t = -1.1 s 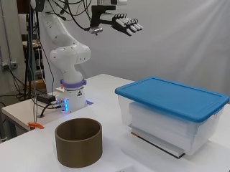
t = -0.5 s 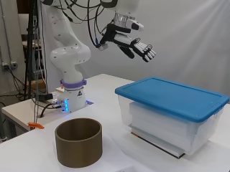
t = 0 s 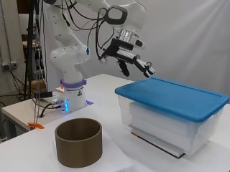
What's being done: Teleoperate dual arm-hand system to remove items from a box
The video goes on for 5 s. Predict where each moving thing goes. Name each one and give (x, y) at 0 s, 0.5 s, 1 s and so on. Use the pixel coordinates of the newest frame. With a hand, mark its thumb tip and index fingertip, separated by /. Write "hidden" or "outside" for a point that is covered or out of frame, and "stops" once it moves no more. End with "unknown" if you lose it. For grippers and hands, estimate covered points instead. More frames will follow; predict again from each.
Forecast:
blue plastic lid: (172, 97) (172, 97) (175, 95) (191, 96) (209, 101) (209, 101) hidden hidden hidden hidden hidden
red and white snack packet: hidden hidden hidden (158, 99) (157, 100) (157, 100) (157, 100) (158, 76) (131, 95) (103, 114) (81, 99)
five-fingered robot hand: (128, 75)/(154, 73) (121, 81)/(150, 76) (127, 80)/(154, 76) (142, 67)/(157, 66) (157, 74)/(163, 74) (153, 97)/(158, 99) (155, 99)/(166, 104) (155, 76)/(166, 76) (132, 94)/(138, 94) (109, 111)/(110, 112) (86, 94)/(85, 95)

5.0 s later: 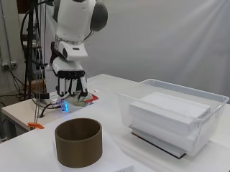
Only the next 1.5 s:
red and white snack packet: (81, 99) (94, 114) (98, 118) (88, 132)
five-fingered robot hand: (86, 94)/(85, 95) (98, 110)/(100, 112) (106, 105)/(102, 120) (115, 74)/(109, 85)

